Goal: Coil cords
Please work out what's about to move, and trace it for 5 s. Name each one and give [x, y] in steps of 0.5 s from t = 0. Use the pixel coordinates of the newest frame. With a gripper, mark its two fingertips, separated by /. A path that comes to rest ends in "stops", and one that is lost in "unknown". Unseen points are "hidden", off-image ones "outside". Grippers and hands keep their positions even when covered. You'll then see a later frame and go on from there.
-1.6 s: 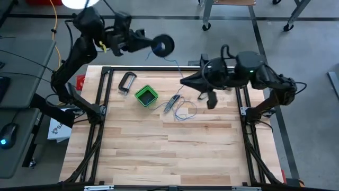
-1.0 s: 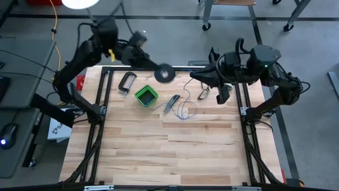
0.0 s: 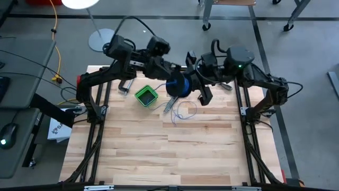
black spool of blue wire: [179, 85] [160, 60] [142, 35] [138, 20] [148, 19] [147, 18] [149, 16] [154, 14] [157, 58] [171, 85] [176, 92]
thin blue wire: [177, 105] [173, 99] [168, 94] [166, 91] [166, 93] [166, 93] [169, 91] [175, 89] [182, 95] [179, 99] [176, 101]
robot's left gripper: [171, 78]/[171, 78] [169, 48]/[169, 48] [146, 27]/[146, 27] [125, 24]/[125, 24] [137, 21]/[137, 21] [137, 20]/[137, 20] [136, 19]/[136, 19] [145, 13]/[145, 13] [151, 55]/[151, 55] [164, 88]/[164, 88] [177, 88]/[177, 88]
robot's right gripper: [172, 79]/[172, 79] [168, 72]/[167, 71] [165, 80]/[165, 70] [164, 72]/[166, 61] [155, 73]/[157, 64] [154, 69]/[154, 67] [153, 73]/[153, 72] [175, 75]/[175, 75] [190, 68]/[190, 68] [189, 69]/[189, 69] [178, 81]/[178, 81]

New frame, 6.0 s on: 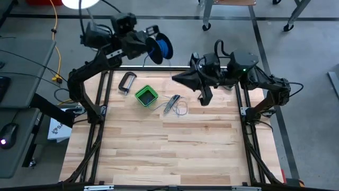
black spool of blue wire: [159, 49] [161, 45] [162, 42] [163, 41] [162, 40] [161, 38] [162, 36] [165, 25] [165, 47] [164, 77] [175, 92]
thin blue wire: [173, 99] [171, 98] [170, 96] [171, 96] [169, 96] [169, 95] [169, 95] [171, 92] [175, 93] [179, 95] [175, 98]
robot's left gripper: [151, 48]/[151, 49] [152, 43]/[152, 43] [152, 42]/[152, 42] [152, 42]/[152, 42] [152, 42]/[152, 42] [150, 39]/[150, 39] [152, 39]/[152, 39] [153, 25]/[153, 25] [149, 45]/[149, 45] [158, 72]/[158, 72] [169, 86]/[169, 86]
robot's right gripper: [172, 77]/[172, 77] [172, 73]/[173, 65] [163, 73]/[167, 62] [165, 69]/[166, 66] [164, 72]/[167, 65] [164, 72]/[167, 66] [165, 70]/[166, 69] [171, 75]/[171, 75] [185, 72]/[185, 72] [185, 72]/[185, 72] [181, 68]/[181, 68]

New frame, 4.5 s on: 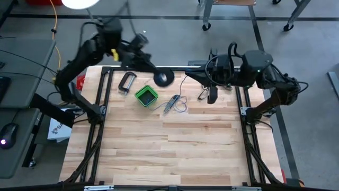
black spool of blue wire: [164, 77] [175, 92] [176, 69] [174, 47] [162, 26] [152, 17] [150, 15] stops
thin blue wire: [179, 95] [175, 98] [170, 98] [168, 96] [170, 91] [169, 86] [167, 85] stops
robot's left gripper: [158, 72]/[158, 72] [169, 86]/[169, 86] [169, 66]/[169, 66] [161, 39]/[161, 39] [152, 22]/[152, 22] [140, 18]/[140, 18] [139, 16]/[139, 16] stops
robot's right gripper: [185, 72]/[185, 72] [181, 68]/[181, 68] [167, 74]/[167, 74] [163, 73]/[163, 73] [163, 75]/[163, 72] [164, 68]/[168, 60] [162, 66]/[164, 60] [163, 71]/[165, 64] [169, 59]/[173, 53] [164, 60]/[168, 54] [163, 59]/[165, 55]

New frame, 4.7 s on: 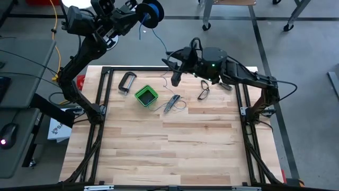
black spool of blue wire: [150, 13] [149, 13] [160, 15] [161, 47] [166, 67] [172, 80] [172, 73] [177, 84] [183, 85] [182, 62] [177, 53]
thin blue wire: [166, 84] [166, 84] [172, 85] [178, 86] [179, 89] [178, 92] [180, 93] [184, 96] [173, 108] [172, 107] [168, 105]
robot's left gripper: [140, 14]/[140, 14] [140, 14]/[140, 14] [151, 14]/[151, 14] [156, 46]/[156, 46] [162, 76]/[162, 76] [167, 78]/[167, 78] [165, 64]/[165, 64] [168, 81]/[168, 81] [175, 79]/[175, 79] [172, 60]/[172, 60] [167, 51]/[167, 51]
robot's right gripper: [163, 60]/[166, 54] [164, 58]/[165, 57] [177, 67]/[177, 67] [191, 61]/[191, 61] [191, 60]/[191, 60] [189, 58]/[189, 58] [196, 55]/[196, 55] [197, 47]/[197, 47] [180, 57]/[180, 57] [178, 55]/[178, 55] [164, 60]/[164, 60]

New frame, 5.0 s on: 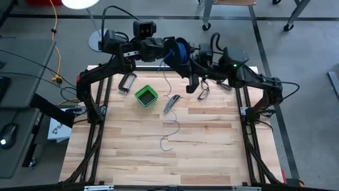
black spool of blue wire: [177, 53] [167, 41] [157, 30] [147, 19] [146, 18] [146, 18] [146, 18] [146, 18] [149, 17] stops
thin blue wire: [168, 105] [164, 101] [160, 97] [156, 93] [160, 91] [159, 94] [157, 97] [156, 97] [157, 96] [158, 95] [163, 95]
robot's left gripper: [167, 51]/[167, 51] [150, 24]/[150, 24] [133, 16]/[133, 16] [135, 21]/[135, 21] [135, 20]/[135, 20] [136, 21]/[135, 21] [136, 21]/[136, 21] [136, 21]/[136, 21] [137, 19]/[137, 19] [141, 20]/[141, 20] [136, 12]/[136, 12]
robot's right gripper: [164, 60]/[164, 60] [165, 62]/[165, 62] [168, 61]/[168, 61] [158, 71]/[161, 61] [149, 72]/[154, 63] [148, 72]/[153, 62] [148, 71]/[152, 61] [147, 70]/[150, 61] [144, 73]/[147, 64] [144, 72]/[146, 67] [154, 79]/[154, 79]

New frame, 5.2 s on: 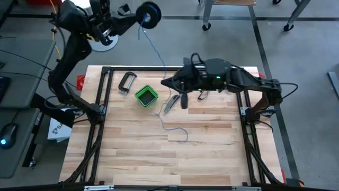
black spool of blue wire: [148, 15] [144, 42] [160, 73] [172, 91] [173, 96] [171, 93] [164, 76] [158, 58] [153, 40] [148, 21] [147, 16]
thin blue wire: [166, 94] [174, 95] [176, 102] [176, 109] [173, 112] [171, 113] [170, 112] [169, 107] [170, 97] [171, 86] [166, 79]
robot's left gripper: [139, 16]/[139, 16] [137, 41]/[137, 41] [154, 67]/[154, 67] [167, 86]/[167, 86] [171, 103]/[171, 103] [170, 88]/[170, 88] [150, 70]/[150, 70] [146, 61]/[146, 61] [148, 37]/[148, 37] [137, 18]/[137, 18] [137, 19]/[137, 19]
robot's right gripper: [161, 82]/[161, 82] [179, 73]/[179, 73] [180, 74]/[180, 74] [181, 79]/[181, 79] [181, 80]/[181, 80] [174, 82]/[174, 82] [170, 79]/[170, 79] [158, 71]/[158, 71] [151, 71]/[151, 71] [159, 75]/[158, 74] [155, 71]/[156, 66]

